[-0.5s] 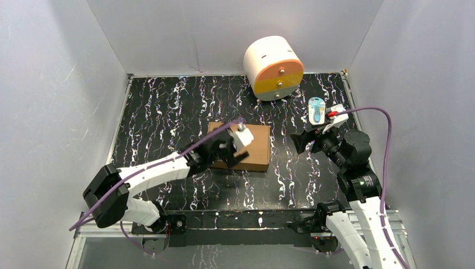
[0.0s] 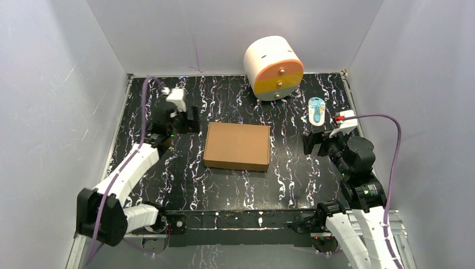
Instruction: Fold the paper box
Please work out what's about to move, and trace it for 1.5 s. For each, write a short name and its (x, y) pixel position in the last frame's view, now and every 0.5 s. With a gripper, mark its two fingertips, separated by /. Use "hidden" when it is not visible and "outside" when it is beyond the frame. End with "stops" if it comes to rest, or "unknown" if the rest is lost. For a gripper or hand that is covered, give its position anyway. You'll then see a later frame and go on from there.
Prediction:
robot's left gripper: (180, 120)/(201, 121) (143, 127)/(166, 122) (139, 137)/(162, 132) (140, 137)/(164, 133)
robot's right gripper: (302, 134)/(325, 130) (314, 136)/(339, 136) stops

